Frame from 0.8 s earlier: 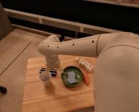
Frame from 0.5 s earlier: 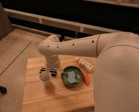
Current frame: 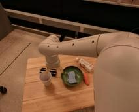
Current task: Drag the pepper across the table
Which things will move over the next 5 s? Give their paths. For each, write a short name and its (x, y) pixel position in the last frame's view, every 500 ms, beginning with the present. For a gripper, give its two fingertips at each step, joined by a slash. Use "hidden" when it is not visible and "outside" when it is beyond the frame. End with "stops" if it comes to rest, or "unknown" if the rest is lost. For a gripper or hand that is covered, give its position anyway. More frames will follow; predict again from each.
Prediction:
robot's right gripper: (49, 73)/(62, 72) (49, 73)/(62, 72) (49, 73)/(62, 72) (47, 72)/(60, 70) (49, 69)/(62, 64) (66, 66)/(79, 64) (66, 67)/(79, 65) (79, 71)/(91, 71) (87, 71)/(99, 72) (87, 71)/(99, 72) (89, 74)/(100, 76)

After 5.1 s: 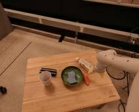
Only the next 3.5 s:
orange-red pepper: (86, 78) (86, 78) (86, 78) (86, 79) (90, 80) (100, 82) (103, 83) (103, 83)
robot's right gripper: (89, 74)/(100, 76) (86, 75)/(96, 78) (82, 75)/(93, 77) (83, 76)/(88, 77) (89, 77)/(90, 77) (101, 79)/(102, 80) (100, 79)/(106, 81) (96, 78)/(110, 81)

